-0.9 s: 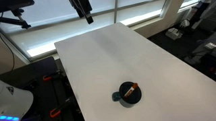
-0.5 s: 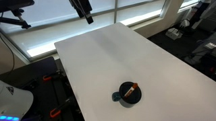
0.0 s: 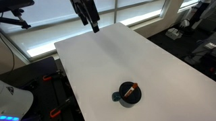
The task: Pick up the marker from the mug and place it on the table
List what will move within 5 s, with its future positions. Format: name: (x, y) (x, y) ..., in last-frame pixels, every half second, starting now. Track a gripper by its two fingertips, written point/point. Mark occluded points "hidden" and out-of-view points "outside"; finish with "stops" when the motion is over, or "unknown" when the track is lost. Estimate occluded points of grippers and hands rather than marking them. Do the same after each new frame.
gripper: (97, 31)/(87, 25) (119, 55)/(107, 45) (126, 65)/(113, 53) (125, 65)/(112, 56) (128, 73)/(117, 63) (131, 81)/(121, 71) (131, 88)/(122, 77) (127, 80)/(119, 70) (138, 79)/(128, 69) (143, 85)/(133, 76) (139, 90)/(129, 80)

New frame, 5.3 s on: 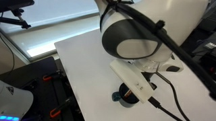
orange and white marker: (130, 91) (130, 91) (130, 91) (130, 91) (131, 91) (130, 88) (129, 86) (125, 78) (103, 66) (89, 64) (90, 70)
gripper: (138, 91)/(129, 82) (137, 94)/(128, 85) (135, 92)/(127, 85) (136, 91)/(128, 85) (136, 92)/(128, 86) (132, 88)/(129, 85) (132, 87)/(129, 84) (134, 75)/(131, 73) (104, 60)/(101, 58) (94, 61)/(91, 59) (96, 69)/(94, 67)

